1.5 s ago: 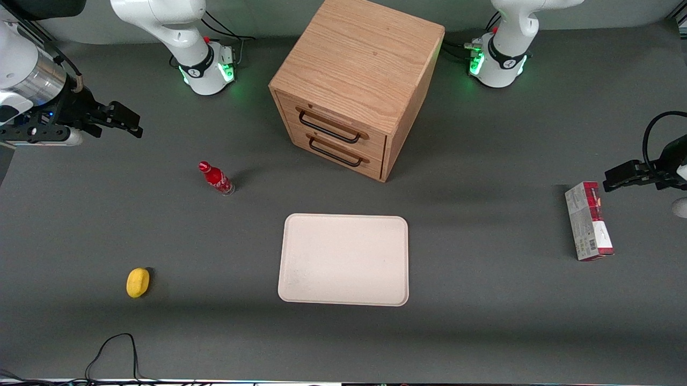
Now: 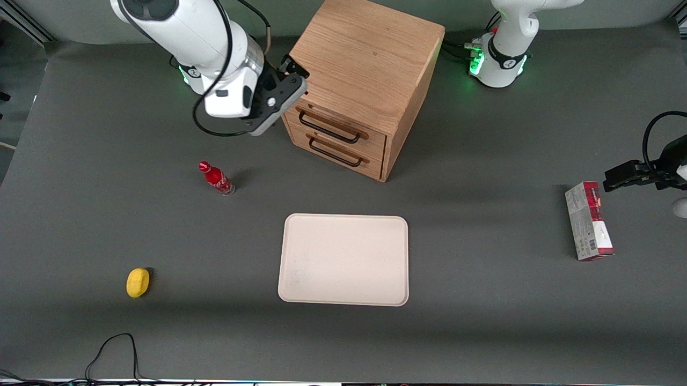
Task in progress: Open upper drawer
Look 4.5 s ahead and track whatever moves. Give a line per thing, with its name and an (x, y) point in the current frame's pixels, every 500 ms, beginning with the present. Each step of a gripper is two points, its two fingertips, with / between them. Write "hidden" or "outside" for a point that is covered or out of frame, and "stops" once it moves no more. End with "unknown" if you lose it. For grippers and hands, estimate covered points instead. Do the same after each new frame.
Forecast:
wooden upper drawer with black handle: (350, 87) (350, 87) (350, 87) (350, 87) (345, 96) (331, 123) (317, 148) (308, 165) stops
left gripper: (307, 76)/(295, 64) (322, 90)/(308, 80) (332, 112)/(319, 105) (336, 125)/(324, 120) (327, 137)/(320, 134) (309, 168)/(301, 163) (291, 191)/(279, 185) (264, 204)/(252, 194) (217, 189)/(210, 176) (169, 174)/(168, 158)

